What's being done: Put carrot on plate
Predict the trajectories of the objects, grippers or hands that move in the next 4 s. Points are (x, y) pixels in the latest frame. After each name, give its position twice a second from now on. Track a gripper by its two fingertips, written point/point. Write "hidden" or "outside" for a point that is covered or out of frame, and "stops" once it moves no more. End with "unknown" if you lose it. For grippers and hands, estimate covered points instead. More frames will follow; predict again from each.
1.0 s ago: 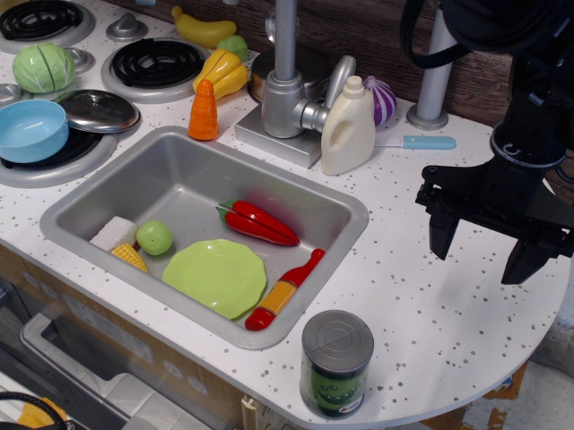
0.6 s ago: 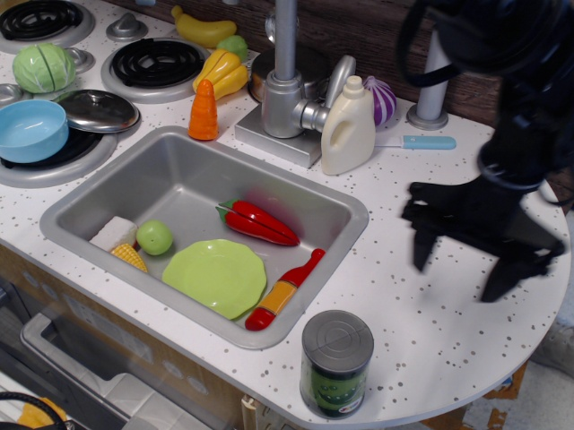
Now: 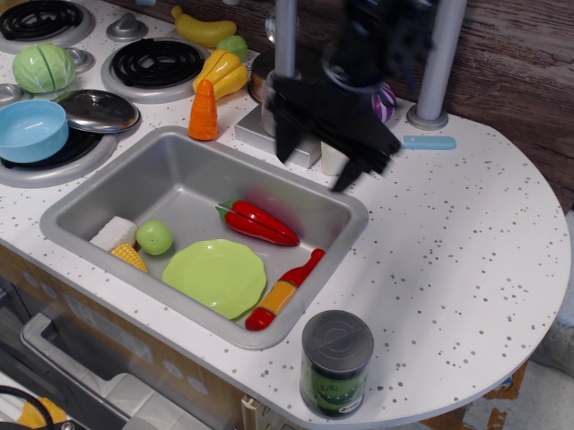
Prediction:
orange toy carrot: (204, 113) (204, 113) (204, 113) (204, 113) (199, 110) (197, 124) (196, 149) hidden hidden
black robot gripper: (283, 162)/(336, 191) (217, 100)/(266, 127) (198, 93)/(242, 119) (180, 86)/(221, 109) (175, 103)/(211, 124) (177, 128)/(209, 144) (175, 150)/(213, 168) (179, 233)/(218, 247) (191, 273)/(229, 288)

